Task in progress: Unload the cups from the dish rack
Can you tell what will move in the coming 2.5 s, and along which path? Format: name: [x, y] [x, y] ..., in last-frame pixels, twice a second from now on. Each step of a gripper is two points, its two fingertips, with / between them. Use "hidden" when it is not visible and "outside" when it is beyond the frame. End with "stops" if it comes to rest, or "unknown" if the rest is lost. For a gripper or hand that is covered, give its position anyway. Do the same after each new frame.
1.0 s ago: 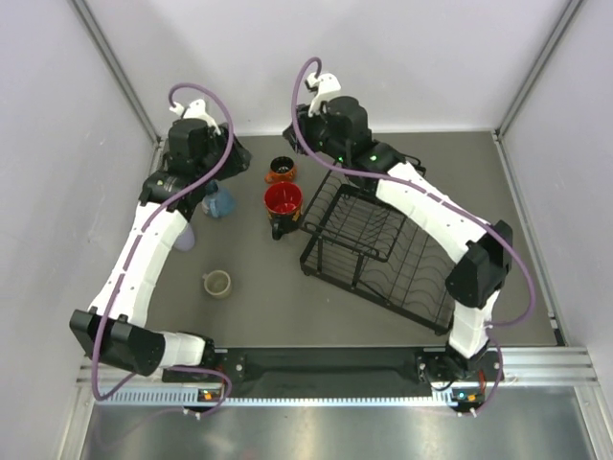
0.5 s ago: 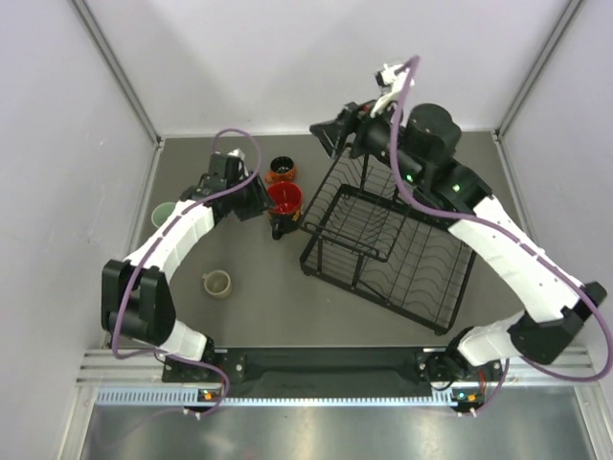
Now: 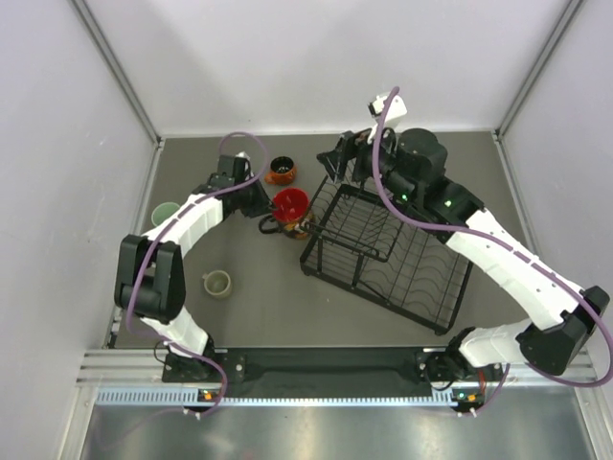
black and orange mug with red interior: [289, 213] [280, 222] [275, 221] stops
robot's left gripper: [274, 210]/[275, 209] [252, 218]/[252, 218] [241, 207]/[241, 207] [247, 214]/[247, 214] [248, 210]/[265, 204] [246, 153]/[274, 145]
robot's right gripper: [320, 154]/[345, 144] [326, 159]/[352, 150] [335, 158]/[361, 149] [343, 171]/[376, 162] [354, 173]/[389, 164] [377, 167]/[413, 165]

